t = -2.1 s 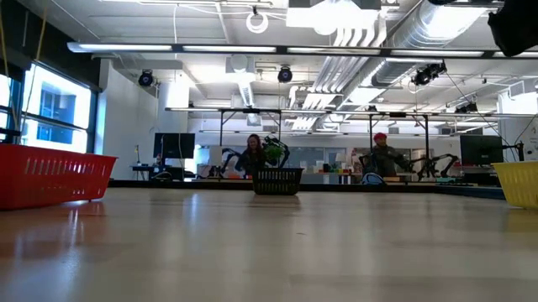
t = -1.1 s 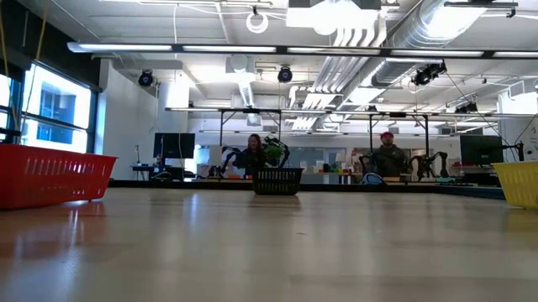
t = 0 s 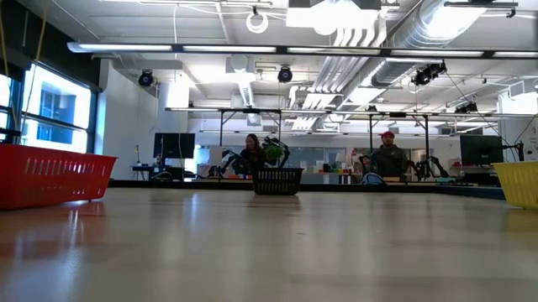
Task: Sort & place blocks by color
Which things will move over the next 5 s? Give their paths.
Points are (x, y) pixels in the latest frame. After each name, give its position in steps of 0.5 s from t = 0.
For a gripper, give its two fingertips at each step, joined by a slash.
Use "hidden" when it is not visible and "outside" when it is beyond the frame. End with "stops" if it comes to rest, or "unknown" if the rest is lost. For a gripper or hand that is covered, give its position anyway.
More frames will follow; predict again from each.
robot's left gripper: outside outside outside outside outside outside outside outside outside outside (180, 20)/outside
robot's right gripper: outside (388, 138)/(393, 144) (278, 91)/(286, 94) (278, 121)/(286, 122) (276, 151)/(286, 153) (270, 145)/(286, 150) (263, 125)/(277, 134) (267, 87)/(277, 102) (282, 58)/(289, 80) (285, 16)/(284, 40) outside

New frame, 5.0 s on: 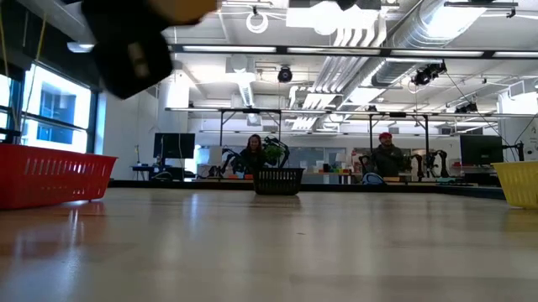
robot's left gripper: (180, 20)/outside outside outside outside outside outside outside (305, 15)/outside (289, 62)/(294, 24) (278, 38)/outside outside
robot's right gripper: outside outside outside outside outside outside outside outside/(297, 5) (366, 88)/(370, 90) (466, 112)/(474, 108) outside

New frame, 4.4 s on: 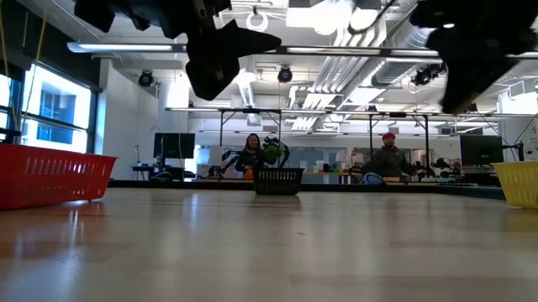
robot's left gripper: (280, 41)/outside outside outside (166, 13)/outside (135, 22)/outside (113, 32)/(84, 9) (111, 44)/(81, 23) stops
robot's right gripper: (444, 112)/(451, 109) outside outside (509, 120)/(525, 115) (432, 24)/(437, 41) (426, 5)/(416, 33) outside/(401, 21) (417, 15)/(405, 29) (427, 43)/(416, 57) (429, 74)/(418, 85) (428, 75)/(418, 87)

